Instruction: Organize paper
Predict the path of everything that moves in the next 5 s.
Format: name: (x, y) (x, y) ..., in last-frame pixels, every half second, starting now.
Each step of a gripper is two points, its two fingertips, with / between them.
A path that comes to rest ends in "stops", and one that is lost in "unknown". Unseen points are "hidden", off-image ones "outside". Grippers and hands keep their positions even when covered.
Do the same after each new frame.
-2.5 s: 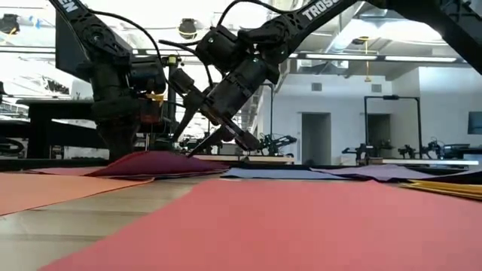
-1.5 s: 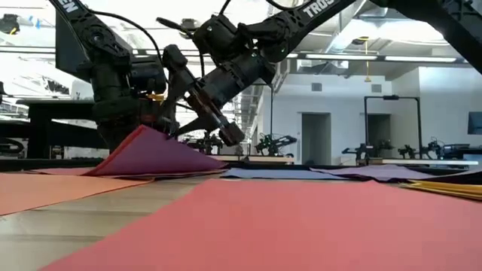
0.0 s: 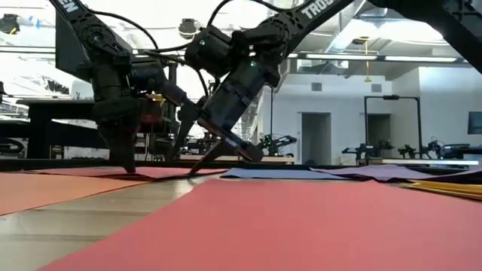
red paper sheet: (128, 172) (126, 169) (127, 163) (130, 150) (130, 145) (138, 151) (143, 160) (142, 165) (144, 157) (159, 128) (178, 84)
purple paper sheet: (139, 175) (139, 173) (139, 166) (144, 159) (149, 155) (142, 167) (137, 175) (136, 174) (132, 174) stops
left gripper: (129, 172)/(133, 172) (128, 171)/(133, 171) (128, 172)/(133, 172) (128, 172)/(133, 172) (128, 172)/(133, 172) (128, 172)/(133, 172) (128, 172)/(132, 172) (126, 171)/(131, 171) (131, 144)/(136, 143) (132, 101)/(136, 99) (107, 92)/(112, 90)
right gripper: (170, 163)/(187, 176) (157, 158)/(173, 174) (152, 152)/(168, 168) (156, 133)/(166, 154) (158, 118)/(165, 138) (159, 126)/(172, 142) (162, 145)/(179, 159) (166, 157)/(178, 170) (175, 140)/(181, 148) (182, 116)/(187, 117) outside

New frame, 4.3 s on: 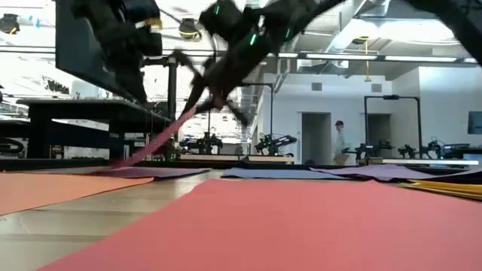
red paper sheet: (152, 145) (170, 101) (188, 58) (235, 84) (289, 128) (343, 172) (340, 195) (322, 212) (319, 214) (316, 213) (313, 212)
orange paper sheet: (49, 189) (54, 191) (59, 193) stops
left gripper: (142, 105)/(146, 103) (117, 95)/(122, 94) (92, 86)/(97, 85) (89, 89)/(94, 87) (91, 94)/(96, 93) (94, 99)/(98, 98) stops
right gripper: (182, 116)/(187, 117) outside outside outside outside (378, 108)/(388, 104) (388, 137)/(399, 133) (412, 173)/(422, 168) (410, 178)/(426, 173) (398, 169)/(428, 166) (386, 160)/(429, 158)

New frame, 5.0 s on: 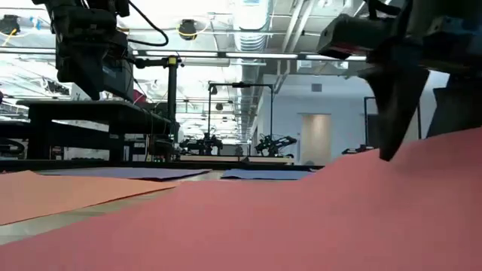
red paper sheet: (313, 212) (313, 211) (309, 209) (290, 215) (271, 221) (267, 222) stops
left gripper: (94, 100)/(99, 99) (94, 100)/(99, 99) (94, 100)/(99, 99) (93, 100)/(98, 100) (93, 101)/(97, 100) (90, 106)/(96, 105) (96, 129)/(102, 128) (106, 155)/(112, 155) (111, 167)/(117, 167) (114, 175)/(120, 175) (114, 174)/(120, 174)
right gripper: (386, 160)/(429, 158) (416, 162)/(429, 158) (386, 155)/(396, 151) (419, 163)/(434, 158) (451, 171)/(471, 166) (298, 119)/(318, 129) (172, 110)/(189, 129) (170, 146)/(186, 164) (177, 155)/(194, 173) (180, 161)/(199, 178) (177, 161)/(195, 177)

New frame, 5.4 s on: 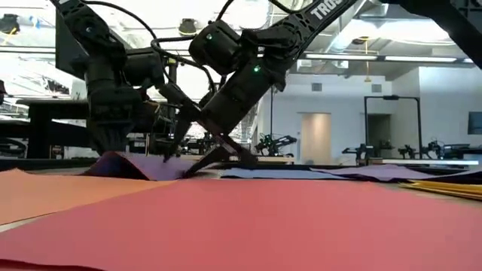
purple paper sheet: (136, 166) (139, 148) (140, 148) (141, 148) (145, 151) (147, 162) (148, 161) (206, 160) (306, 155) (405, 150) (410, 155)
multicolored paper stack: (130, 169) (148, 157) (149, 156) (150, 156) (142, 168) (136, 176) (134, 176) (127, 176) (124, 176) stops
left gripper: (114, 174)/(120, 174) (114, 174)/(120, 174) (114, 174)/(120, 174) (114, 174)/(120, 174) (114, 174)/(120, 174) (114, 173)/(120, 173) (114, 171)/(120, 171) (120, 148)/(125, 147) (130, 118)/(135, 117) (141, 88)/(145, 87) (143, 88)/(148, 87)
right gripper: (164, 162)/(183, 176) (148, 132)/(156, 152) (154, 128)/(167, 146) (160, 124)/(177, 140) (161, 120)/(179, 135) (157, 144)/(174, 159) (162, 149)/(169, 165) (224, 150)/(224, 157) (313, 146)/(314, 148) (401, 142)/(404, 139) (413, 153)/(417, 149)

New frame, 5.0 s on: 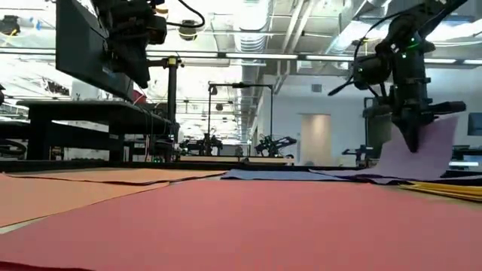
purple paper sheet: (410, 155) (418, 157) (414, 162) (410, 167) (407, 172) stops
multicolored paper stack: (120, 176) (120, 176) (116, 176) (112, 176) stops
blue paper stack: (280, 174) (280, 174) (272, 174) (264, 174) (258, 174) stops
left gripper: (143, 88)/(148, 87) (143, 88)/(148, 87) (137, 90)/(142, 89) (131, 92)/(136, 91) (127, 93)/(131, 93) (126, 93)/(131, 93) (126, 94)/(130, 93) (125, 95)/(130, 94) (124, 95)/(129, 95) (124, 96)/(129, 95) (116, 96)/(122, 95)
right gripper: (413, 153)/(417, 149) (426, 147)/(435, 142) (366, 157)/(373, 153) (306, 167)/(311, 165) (263, 167)/(266, 167) (288, 141)/(291, 140) (310, 164)/(313, 163) (310, 172)/(313, 172) (318, 174)/(322, 174) (309, 159)/(312, 159) (351, 142)/(354, 142)

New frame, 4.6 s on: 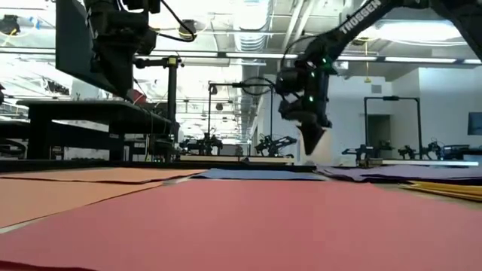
purple paper stack: (401, 176) (401, 176) (401, 176) (403, 175) (404, 175) (404, 175) (407, 175) (413, 176) stops
left gripper: (124, 96)/(129, 95) (114, 96)/(120, 96) (117, 96)/(122, 96) (117, 96)/(122, 96) (115, 96)/(120, 96) (109, 96)/(114, 96) (106, 97)/(111, 96) (105, 97)/(111, 96) (105, 94)/(111, 93) (90, 127)/(95, 126) (79, 175)/(84, 175)
right gripper: (307, 155)/(310, 155) (361, 139)/(365, 139) (390, 185)/(395, 185) (385, 184)/(390, 184) (380, 182)/(386, 182) (322, 148)/(327, 148) (320, 178)/(324, 178) (343, 178)/(347, 178) (252, 85)/(254, 90) (175, 101)/(186, 122) (136, 161)/(154, 178)

